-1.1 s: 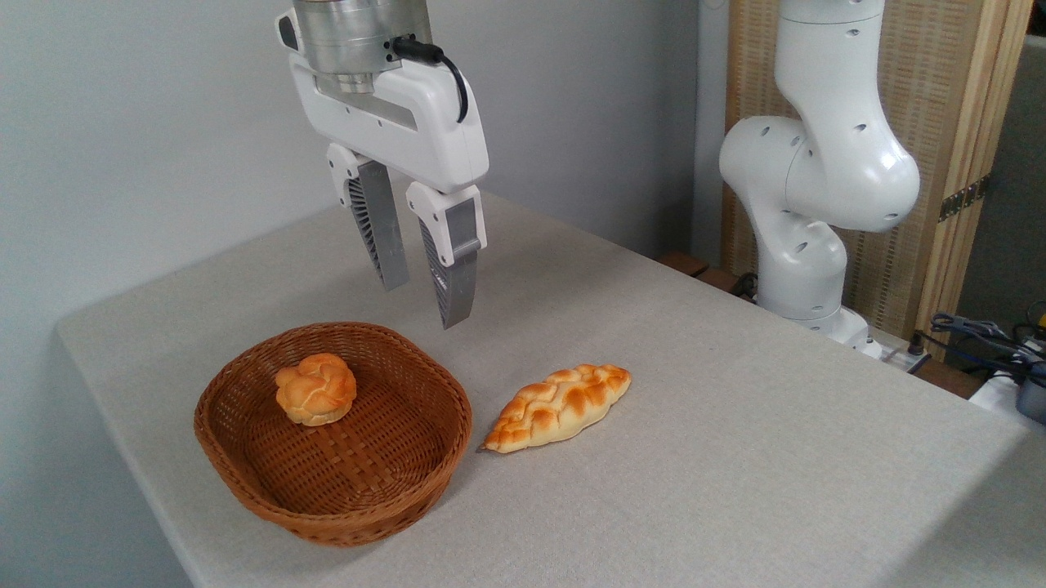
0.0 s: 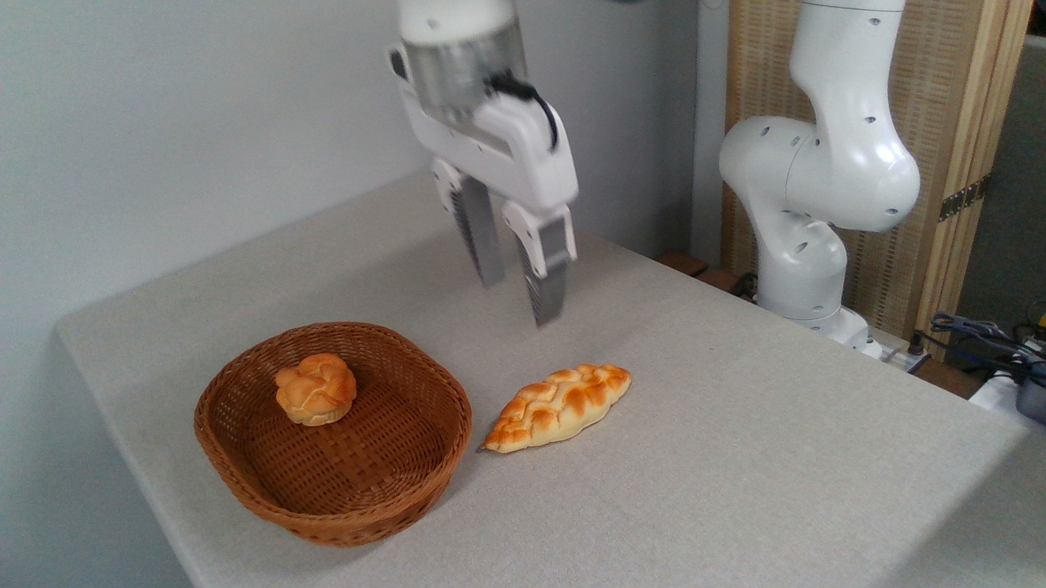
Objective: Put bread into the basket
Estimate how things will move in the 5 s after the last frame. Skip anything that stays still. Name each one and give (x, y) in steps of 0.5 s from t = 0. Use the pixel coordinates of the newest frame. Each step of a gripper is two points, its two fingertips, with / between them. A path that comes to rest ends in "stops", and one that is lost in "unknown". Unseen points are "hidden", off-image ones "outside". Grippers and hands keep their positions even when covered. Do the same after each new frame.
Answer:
long braided bread loaf: (559, 407) (559, 407) (561, 408) (567, 406) (580, 400) (561, 354) (407, 372) (340, 413) (340, 438) (340, 457) (342, 457)
robot gripper: (494, 284)/(549, 322) (535, 374)/(584, 412) (554, 390)/(591, 419) (570, 397)/(596, 417) (580, 389)/(600, 403) (557, 340)/(574, 353) (413, 355)/(428, 370) (339, 379)/(360, 404) (321, 376)/(354, 416) (322, 353)/(366, 405) (383, 274)/(441, 320)

